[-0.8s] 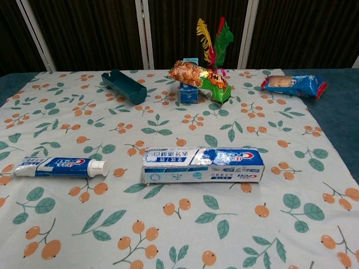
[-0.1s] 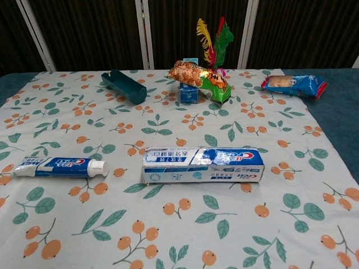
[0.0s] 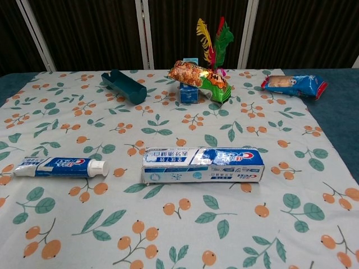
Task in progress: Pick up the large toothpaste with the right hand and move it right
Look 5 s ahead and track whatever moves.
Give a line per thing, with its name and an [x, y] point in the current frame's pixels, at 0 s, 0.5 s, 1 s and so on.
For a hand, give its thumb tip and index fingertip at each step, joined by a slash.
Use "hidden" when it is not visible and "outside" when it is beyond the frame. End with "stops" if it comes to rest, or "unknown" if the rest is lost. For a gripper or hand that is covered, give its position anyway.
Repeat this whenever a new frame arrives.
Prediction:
large Crest toothpaste box: [203, 165] [203, 165] [203, 165] [203, 165] [203, 165] [202, 166] [205, 163] [227, 142] [250, 118] [261, 112] [271, 101]
Crest toothpaste tube with white cap: [61, 168] [61, 168] [61, 168] [61, 168] [61, 168] [61, 168] [61, 168] [61, 168] [61, 168] [61, 167] [63, 145]
left robot hand: outside [0, 143]/[24, 114] [0, 126]/[21, 94] outside outside outside outside outside [17, 166]/[33, 134] [40, 176]/[50, 153] [50, 154]/[50, 138]
right robot hand: outside outside outside outside [214, 174]/[194, 132] [196, 178]/[180, 141] [189, 174]/[178, 146] [206, 148]/[199, 123] [227, 123]/[220, 97] [236, 116]/[229, 90] [245, 105]/[238, 78]

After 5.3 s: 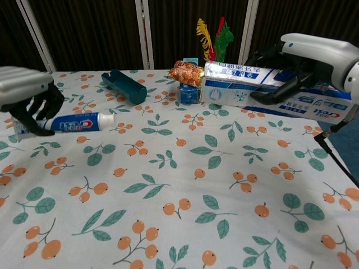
large Crest toothpaste box: [278, 92] [283, 76] [285, 69] [287, 67] [289, 64] [300, 50] [323, 29] [347, 16] [351, 45] [338, 122] [307, 180]
Crest toothpaste tube with white cap: [64, 124] [95, 41] [124, 23] [145, 33] [171, 27] [194, 22] hidden hidden hidden hidden hidden
left robot hand: [54, 133]/[48, 118] [81, 50]/[76, 31] [107, 30]/[104, 10] [127, 37]/[122, 17] [153, 33]/[149, 12] [177, 29]/[173, 8] outside outside outside outside outside
right robot hand: [251, 95]/[244, 67] [255, 78]/[251, 50] [257, 70]/[255, 42] [258, 67]/[258, 39] [261, 63]/[262, 34] [275, 42]/[280, 17] [290, 19]/[300, 0] outside outside [323, 132]/[323, 104] [289, 179]/[282, 140]

